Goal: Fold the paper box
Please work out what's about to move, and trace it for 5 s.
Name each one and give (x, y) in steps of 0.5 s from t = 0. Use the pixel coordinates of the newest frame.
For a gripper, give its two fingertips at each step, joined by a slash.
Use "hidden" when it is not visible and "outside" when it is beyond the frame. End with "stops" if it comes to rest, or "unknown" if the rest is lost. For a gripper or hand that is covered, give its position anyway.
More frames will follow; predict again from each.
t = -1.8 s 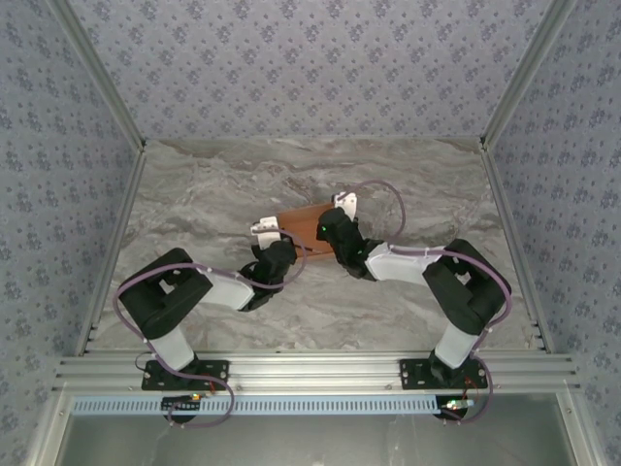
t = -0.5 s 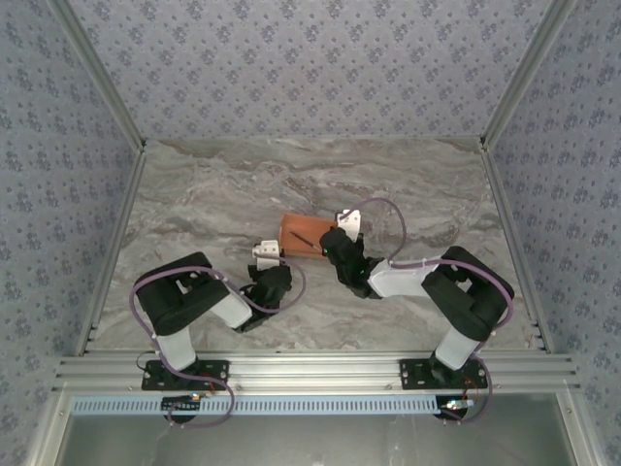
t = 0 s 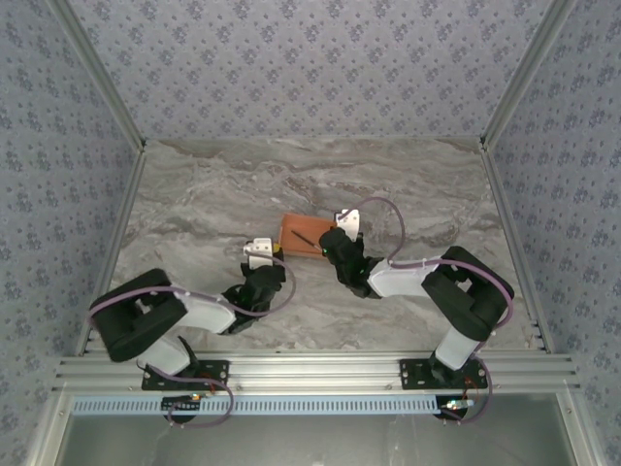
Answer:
orange paper box: (309, 237) (309, 237) (309, 237) (310, 238) (308, 237) (306, 238) (308, 239) (309, 239) (309, 240) (311, 245) (314, 251)
robot's left gripper: (263, 245)/(274, 245) (231, 211)/(247, 209) (270, 193)/(286, 195) (278, 208)/(292, 210) (278, 215)/(291, 217) (279, 222)/(292, 224) (284, 226)/(296, 228) (286, 228)/(299, 231) (283, 226)/(298, 230) (280, 231)/(295, 234) (281, 249)/(297, 250)
robot's right gripper: (338, 227)/(340, 227) (338, 226)/(340, 227) (338, 226)/(339, 226) (337, 225)/(339, 225) (334, 224)/(338, 224) (331, 228)/(339, 228) (335, 240)/(349, 237) (329, 229)/(347, 225) (329, 234)/(347, 231) (329, 232)/(347, 228) (340, 260)/(357, 260)

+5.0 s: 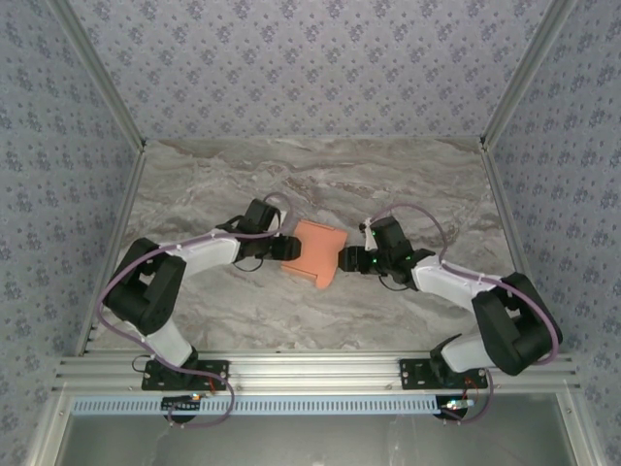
orange paper box: (314, 251) (312, 251) (312, 250) (312, 248) (321, 243) (326, 242) (325, 242) (324, 241) (324, 240) (327, 239) (330, 240)
robot's left gripper: (281, 249)/(297, 250) (280, 245)/(296, 244) (278, 243)/(294, 242) (286, 243)/(295, 242) (296, 246)/(303, 243) (298, 251)/(307, 248) (285, 243)/(300, 240) (285, 246)/(306, 257) (303, 247)/(321, 265) (310, 246)/(320, 256) (304, 240)/(312, 249)
robot's right gripper: (340, 259)/(357, 260) (331, 255)/(343, 259) (329, 252)/(339, 256) (329, 254)/(332, 255) (329, 239)/(329, 239) (330, 238)/(330, 238) (330, 235)/(331, 235) (328, 231)/(329, 232) (327, 231)/(329, 231) (328, 230)/(331, 231) (336, 224)/(349, 222)

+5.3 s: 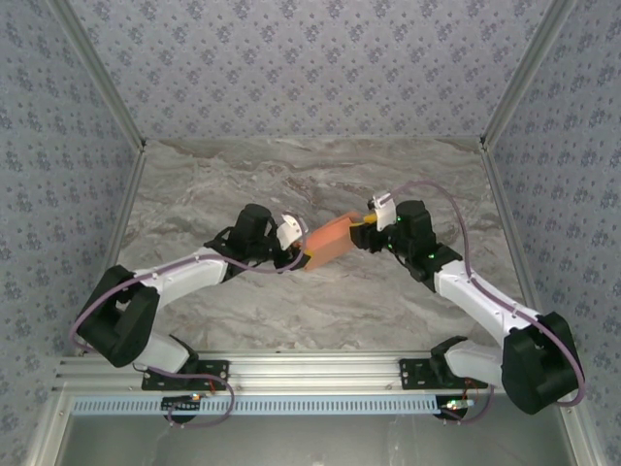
orange paper box: (330, 241) (329, 245) (327, 249) (326, 253) (325, 251) (324, 249) (323, 247) (323, 248) stops
robot's left gripper: (305, 243)/(311, 254) (304, 249)/(306, 261) (304, 251)/(306, 263) (304, 250)/(306, 262) (303, 246)/(307, 257) (303, 245)/(307, 256) (303, 243)/(307, 254) (305, 245)/(309, 256) (299, 240)/(306, 255) (289, 231)/(302, 248) (284, 243)/(293, 252)
robot's right gripper: (350, 226)/(364, 220) (356, 230)/(365, 219) (358, 238)/(365, 229) (357, 234)/(359, 232) (356, 231)/(356, 231) (354, 229)/(354, 229) (354, 229)/(355, 229) (357, 236)/(357, 236) stops

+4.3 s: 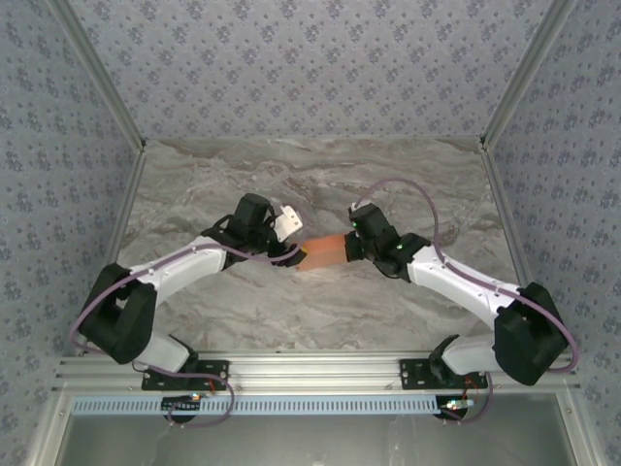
robot's left gripper: (295, 233)/(306, 251) (285, 237)/(296, 249) (285, 249)/(289, 253) (292, 247)/(292, 247) (292, 247)/(292, 247) (293, 246)/(293, 246) (293, 245)/(293, 245) (291, 246)/(291, 246) (284, 249)/(288, 249) (280, 242)/(290, 242) (280, 233)/(295, 232)

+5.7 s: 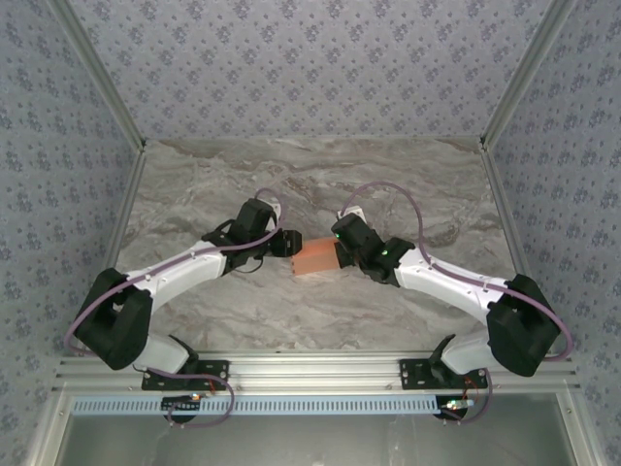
orange paper box: (318, 255) (319, 255) (320, 255) (320, 255) (320, 255) (319, 256) (320, 254) (320, 252) (321, 254) (322, 254) (323, 244)
robot's left gripper: (285, 241)/(299, 242) (285, 241)/(299, 242) (285, 241)/(300, 242) (285, 241)/(300, 242) (285, 243)/(300, 245) (276, 242)/(295, 243) (283, 254)/(294, 254) (290, 252)/(294, 251) (292, 250)/(295, 250) (290, 252)/(298, 250) (293, 240)/(300, 238)
robot's right gripper: (349, 242)/(349, 242) (346, 244)/(356, 241) (348, 231)/(361, 228) (344, 237)/(357, 234) (344, 239)/(356, 237) (342, 239)/(354, 236) (341, 238)/(353, 236) (342, 237)/(353, 235) (344, 242)/(351, 241) (343, 242)/(351, 241) (347, 234)/(352, 235)

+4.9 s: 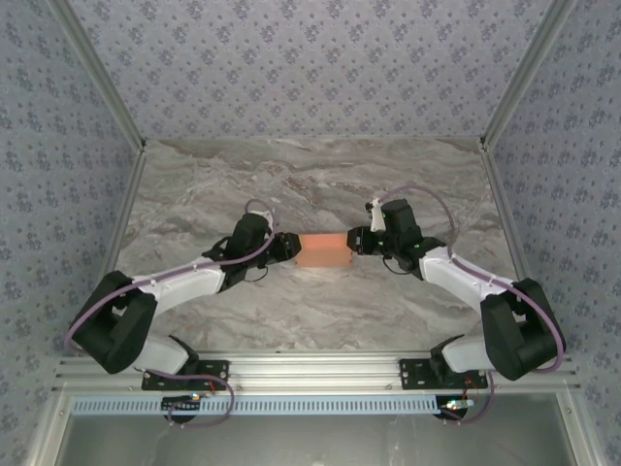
orange paper box: (323, 249) (323, 220) (321, 223) (321, 231) stops
robot's left gripper: (294, 244)/(300, 242) (291, 220)/(297, 218) (292, 220)/(300, 218) (292, 243)/(301, 241) (285, 250)/(301, 248) (236, 227)/(266, 227) (165, 232)/(201, 221) (166, 241)/(199, 234) (174, 227)/(206, 222) stops
robot's right gripper: (346, 237)/(352, 238) (343, 209)/(348, 210) (345, 214)/(350, 214) (344, 236)/(350, 235) (347, 248)/(359, 247) (379, 223)/(411, 218) (423, 228)/(461, 232) (426, 235)/(461, 240) (415, 228)/(448, 229) (415, 221)/(449, 223) (415, 222)/(448, 223)

